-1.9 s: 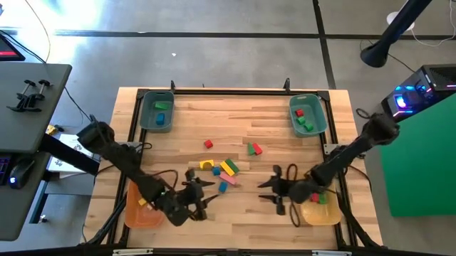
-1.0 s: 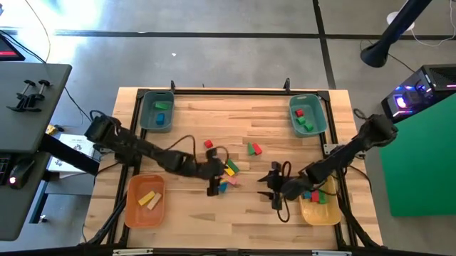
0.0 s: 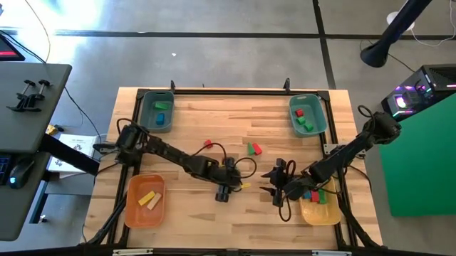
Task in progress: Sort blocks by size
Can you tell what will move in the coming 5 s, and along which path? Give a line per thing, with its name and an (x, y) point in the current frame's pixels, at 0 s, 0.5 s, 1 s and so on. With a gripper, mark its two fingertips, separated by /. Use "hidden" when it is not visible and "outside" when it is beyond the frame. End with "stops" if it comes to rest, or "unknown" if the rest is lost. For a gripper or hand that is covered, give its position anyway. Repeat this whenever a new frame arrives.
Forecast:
orange bin: (145, 201) (145, 201) (145, 201) (145, 201) (145, 200) (144, 197) (143, 193) (146, 189) (153, 185) (156, 183) (156, 193)
yellow rectangular block: (147, 198) (147, 198) (147, 198) (147, 198) (147, 198) hidden hidden hidden (165, 183) hidden (164, 193)
plain wooden block: (154, 201) (154, 201) (154, 201) (154, 201) hidden hidden hidden (161, 192) (166, 191) hidden (166, 204)
robot's left gripper: (237, 177)/(236, 186) (232, 175)/(232, 184) (234, 180)/(234, 183) (233, 181)/(233, 182) (174, 190)/(174, 191) (156, 191)/(157, 192) (156, 193)/(157, 194) (148, 199)/(151, 201) (153, 195)/(158, 201) (171, 191)/(174, 196) (154, 213)/(156, 215)

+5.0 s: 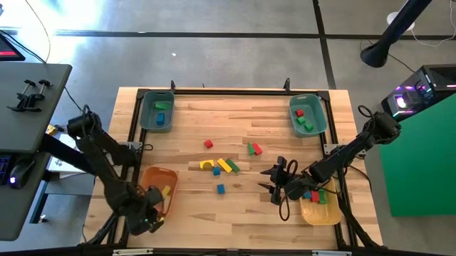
pink rectangular block: hidden (150, 207) hidden (150, 216) stops
orange bin: (156, 193) (153, 197) (152, 208) (150, 206) stops
yellow rectangular block: (164, 193) (162, 198) (162, 203) (160, 202) (157, 202) stops
plain wooden block: (166, 204) (162, 209) hidden (161, 215) stops
green triangular block: (251, 149) (251, 149) (251, 149) (251, 149) (251, 149) (251, 149) hidden hidden hidden hidden (243, 171)
robot's left gripper: (154, 213)/(156, 215) (148, 221)/(148, 221) (158, 201)/(159, 201) (143, 190)/(143, 190) (134, 194)/(134, 194) (166, 188)/(166, 188) (228, 170)/(228, 171) (227, 162)/(228, 165) (225, 166)/(226, 168) (216, 166)/(218, 169) (231, 174)/(232, 177)
robot's right gripper: (258, 183)/(260, 173) (258, 183)/(260, 173) (258, 183)/(260, 173) (258, 183)/(260, 174) (258, 183)/(260, 173) (257, 183)/(259, 173) (254, 169)/(257, 160) (249, 152)/(254, 145) (246, 148)/(250, 143) (242, 155)/(243, 154) (237, 167)/(237, 165)

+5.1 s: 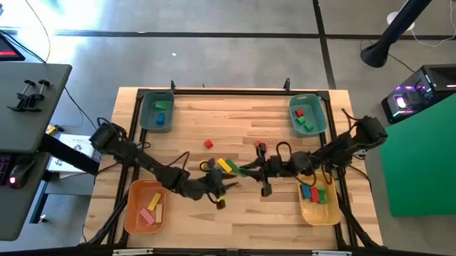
green triangular block: (243, 171) (250, 180) (247, 175) (245, 178) hidden hidden hidden hidden (165, 110) stops
robot's left gripper: (237, 176)/(238, 181) (251, 177)/(251, 189) (252, 173)/(252, 183) (250, 177)/(250, 180) (190, 132)/(192, 134) (158, 108)/(160, 109) (158, 115)/(160, 117) (152, 113)/(159, 117) (176, 98)/(183, 103) (218, 126)/(223, 136) (225, 130)/(230, 138)
robot's right gripper: (240, 171)/(240, 169) (247, 180)/(247, 178) (243, 173)/(243, 171) (242, 179)/(242, 172) (256, 173)/(257, 161) (257, 177)/(258, 166) (257, 178)/(258, 166) (257, 179)/(258, 168) (258, 180)/(259, 169) (255, 157)/(258, 147) (249, 136)/(253, 127)

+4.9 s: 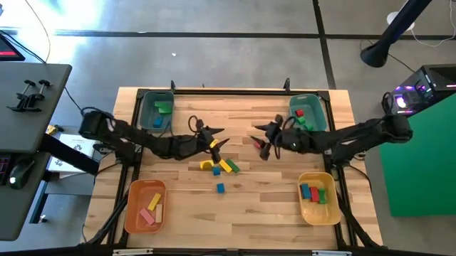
small red cube: hidden hidden hidden hidden hidden hidden hidden (213, 144) (230, 147) (239, 163) (239, 168)
robot's left gripper: (225, 129)/(229, 138) (211, 133)/(216, 140) (210, 146)/(208, 155) (211, 143)/(208, 151) (214, 140)/(208, 150) (214, 137)/(207, 146) (215, 138)/(207, 145) (213, 141)/(210, 145) (230, 140)/(229, 145) (240, 163)/(238, 168) (239, 165)/(238, 169)
robot's right gripper: (251, 137)/(255, 128) (246, 146)/(250, 138) (243, 171)/(244, 162) (244, 172)/(245, 162) (244, 170)/(245, 160) (244, 170)/(245, 160) (244, 170)/(246, 160) (244, 171)/(245, 161) (246, 169)/(247, 160) (242, 173)/(239, 165) (235, 172)/(232, 165)

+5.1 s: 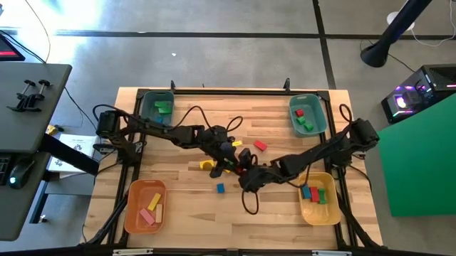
small red cube: (239, 168) hidden hidden hidden hidden hidden hidden (306, 118) stops
small red cube: (299, 113) (299, 113) hidden hidden hidden hidden (301, 104) stops
small green block: (301, 120) (301, 120) hidden hidden hidden hidden (301, 108) stops
robot's left gripper: (239, 165)/(238, 169) (238, 155)/(237, 163) (237, 154)/(237, 162) (241, 158)/(241, 167) (242, 157)/(242, 167) (242, 157)/(242, 167) (248, 155)/(248, 165) (247, 147)/(247, 157) (245, 151)/(245, 161) (212, 167)/(214, 176) (203, 162)/(207, 170)
robot's right gripper: (235, 171)/(233, 165) (254, 164)/(253, 160) (288, 126)/(291, 123) (298, 117)/(301, 115) (301, 120)/(305, 119) (303, 111)/(311, 108) (287, 119)/(294, 114) (268, 144)/(271, 136) (267, 152)/(270, 143) (269, 165)/(271, 156) (267, 167)/(270, 158)

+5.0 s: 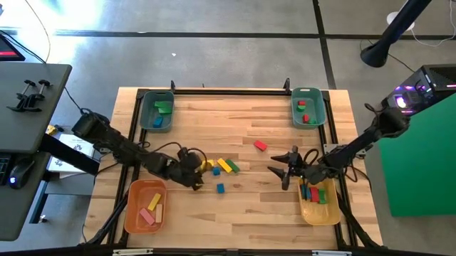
yellow arch block: (207, 164) (207, 164) (207, 164) (221, 167) (233, 169) (235, 172) (245, 174) (285, 187) hidden hidden hidden
robot's left gripper: (203, 162)/(207, 170) (205, 159)/(208, 166) (206, 162)/(207, 164) (214, 161)/(214, 162) (230, 166)/(230, 166) (232, 171)/(232, 171) (231, 168)/(231, 171) (230, 164)/(231, 172) stops
robot's right gripper: (267, 167)/(270, 158) (267, 167)/(270, 158) (266, 165)/(270, 156) (259, 183)/(259, 172) (240, 177)/(242, 166) (234, 179)/(234, 169) (239, 175)/(239, 169) (284, 189)/(286, 182) (318, 199)/(320, 193) (324, 194)/(329, 186) (321, 201)/(327, 192)

